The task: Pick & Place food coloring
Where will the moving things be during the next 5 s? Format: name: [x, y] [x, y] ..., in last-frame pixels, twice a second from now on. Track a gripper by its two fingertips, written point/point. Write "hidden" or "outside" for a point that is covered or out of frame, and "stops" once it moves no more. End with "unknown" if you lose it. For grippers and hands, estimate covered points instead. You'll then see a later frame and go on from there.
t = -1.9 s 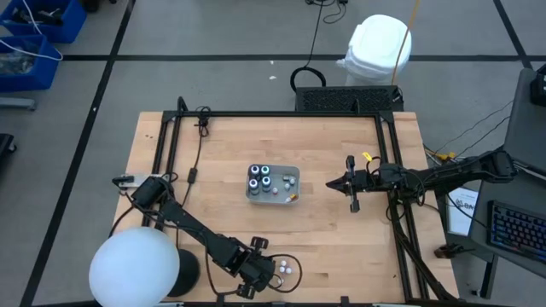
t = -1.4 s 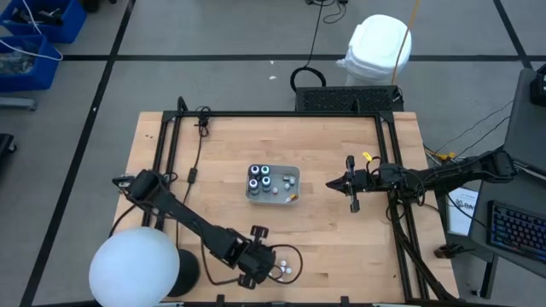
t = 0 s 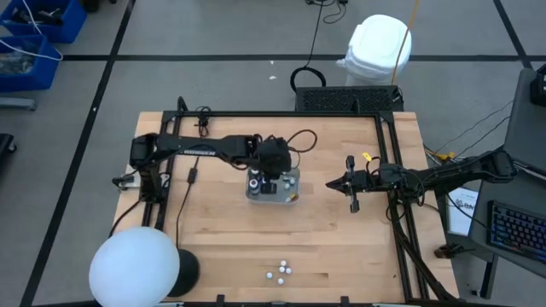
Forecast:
robot's left gripper: [283, 170]/[283, 174] [283, 172]/[283, 176] [283, 174]/[282, 177] [281, 177]/[281, 180] [282, 181]/[281, 184] [282, 178]/[281, 184] [285, 166]/[282, 177] [277, 165]/[277, 166] [260, 165]/[260, 166] [237, 170]/[237, 170] [227, 179]/[227, 179]

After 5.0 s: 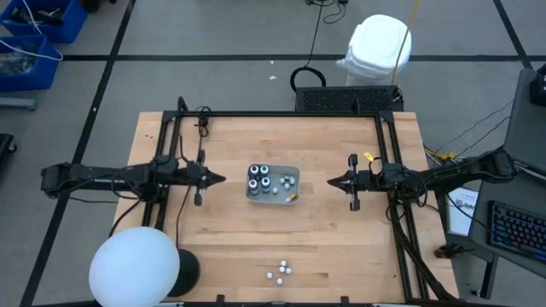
robot's left gripper: [227, 179]/[227, 179] [226, 174]/[226, 175] [225, 168]/[225, 170] [226, 172]/[226, 173] stops
robot's right gripper: [328, 181]/[328, 181] [327, 178]/[327, 178] [297, 217]/[297, 217] [265, 258]/[263, 252] [266, 278]/[263, 266] [266, 277]/[265, 265] [266, 280]/[265, 269] [268, 278]/[266, 270] [266, 277]/[265, 273] [263, 273]/[262, 270] [259, 248]/[258, 245]

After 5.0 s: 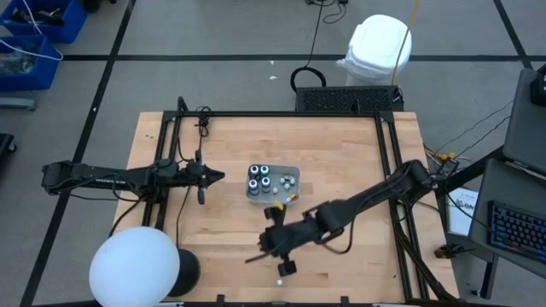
robot's right gripper: [259, 248]/[258, 245] [272, 210]/[272, 207] [284, 174]/[284, 171] [276, 169]/[277, 166] [272, 174]/[272, 172] [271, 176]/[271, 174] [270, 177]/[271, 175] [270, 178]/[270, 176] [269, 179]/[269, 174] [275, 171]/[276, 164] [295, 220]/[296, 212]

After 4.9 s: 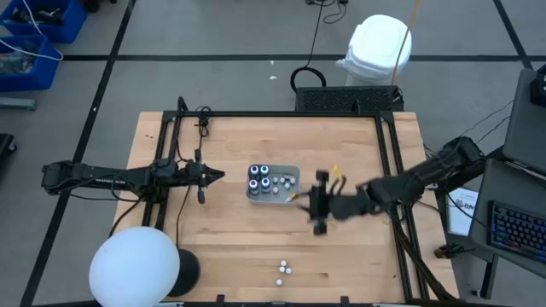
robot's right gripper: [294, 203]/[295, 195] [286, 269]/[285, 261] [287, 273]/[286, 265] stops

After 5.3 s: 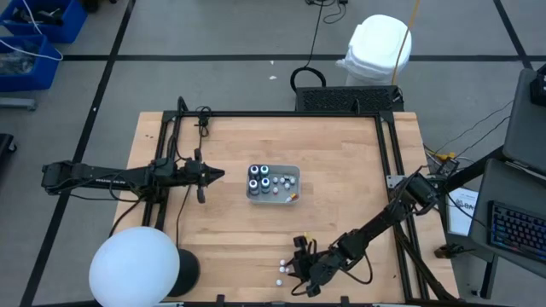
white-capped food coloring bottle: [288, 270] [290, 267] [293, 263] [294, 249] [288, 200] [275, 183] stops
robot's right gripper: [286, 274]/[284, 267] [285, 273]/[284, 265] [285, 271]/[285, 269] [294, 255]/[294, 252] [285, 194]/[285, 191] [278, 181]/[279, 179] [276, 183]/[276, 180] [280, 187]/[281, 185] [275, 181]/[276, 178] stops

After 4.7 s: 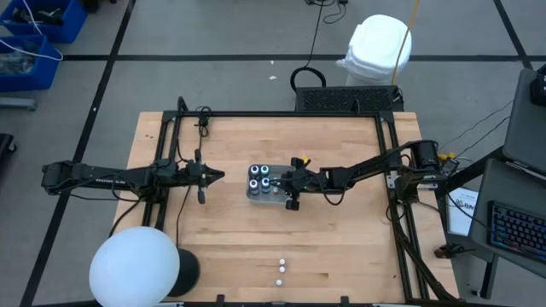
robot's right gripper: [276, 183]/[276, 180] [274, 181]/[275, 178] [275, 180]/[276, 178] [271, 180]/[271, 177] [272, 181]/[272, 178] [272, 182]/[272, 179] [272, 181]/[272, 179] [272, 182]/[273, 179] [273, 181]/[274, 179] [272, 182]/[273, 177] [295, 171]/[295, 167]

